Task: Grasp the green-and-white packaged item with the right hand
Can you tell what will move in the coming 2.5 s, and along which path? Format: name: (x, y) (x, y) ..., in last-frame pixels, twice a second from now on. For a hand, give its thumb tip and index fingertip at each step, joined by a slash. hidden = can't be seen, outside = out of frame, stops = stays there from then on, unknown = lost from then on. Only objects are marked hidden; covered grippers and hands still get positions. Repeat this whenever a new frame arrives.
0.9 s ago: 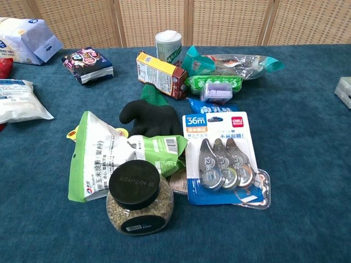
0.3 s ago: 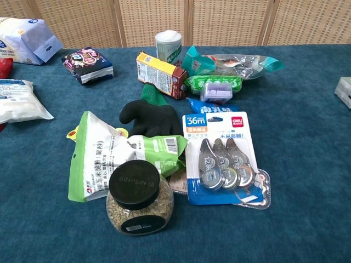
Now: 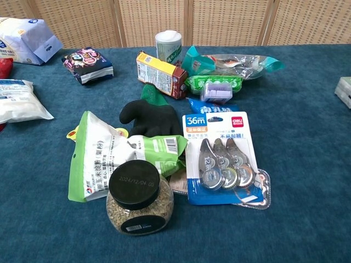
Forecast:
clear plastic bag with teal-green ends: (231, 65) (231, 65) (231, 65) (231, 65) (237, 63) (263, 14)
right robot hand: outside (294, 77)/(268, 14) (278, 80)/(255, 28) (260, 84)/(240, 42) (252, 75)/(246, 49) (272, 26)/(266, 3)

